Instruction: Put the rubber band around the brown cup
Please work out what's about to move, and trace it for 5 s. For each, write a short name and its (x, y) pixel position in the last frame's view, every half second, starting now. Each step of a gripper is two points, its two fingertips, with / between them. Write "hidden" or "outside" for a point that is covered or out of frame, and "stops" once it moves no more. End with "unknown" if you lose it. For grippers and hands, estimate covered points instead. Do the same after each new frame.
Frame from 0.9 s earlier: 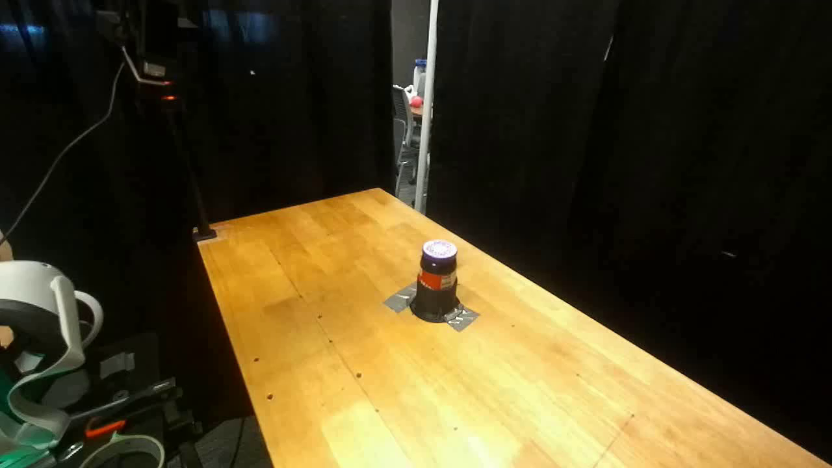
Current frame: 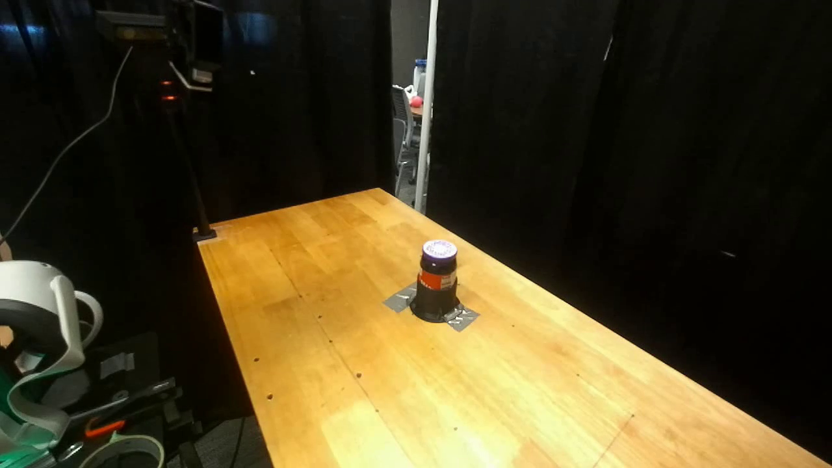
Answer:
rubber band: (190, 81) (336, 125) (420, 173) (446, 215) (454, 242) (451, 255) (444, 263) (437, 266) (434, 271) stops
gripper: (201, 99)/(184, 82) (358, 141)/(335, 131) (438, 189)/(413, 175) (461, 229)/(436, 212) (466, 255)/(442, 236) (465, 269)/(441, 249) (454, 274)/(433, 251) (442, 275)/(424, 248) (429, 291)/(413, 261) (431, 285)/(413, 257) (429, 287)/(409, 262)

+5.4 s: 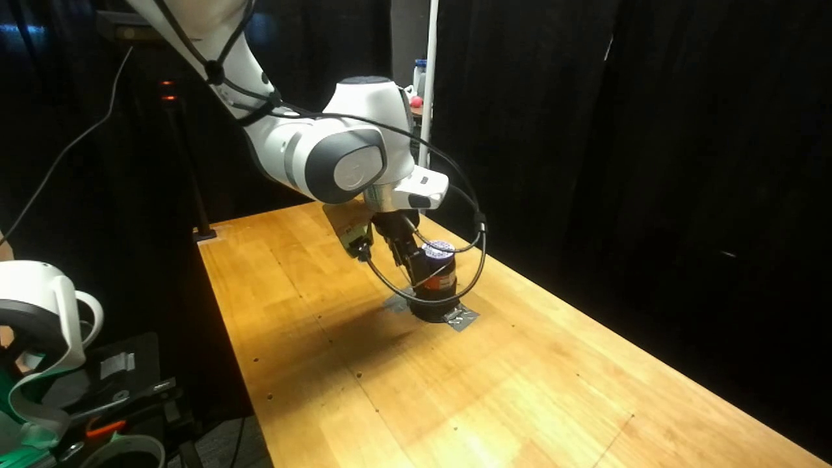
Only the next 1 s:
gripper: (417, 287)/(400, 263) (405, 271)/(399, 263) (402, 251)/(402, 251)

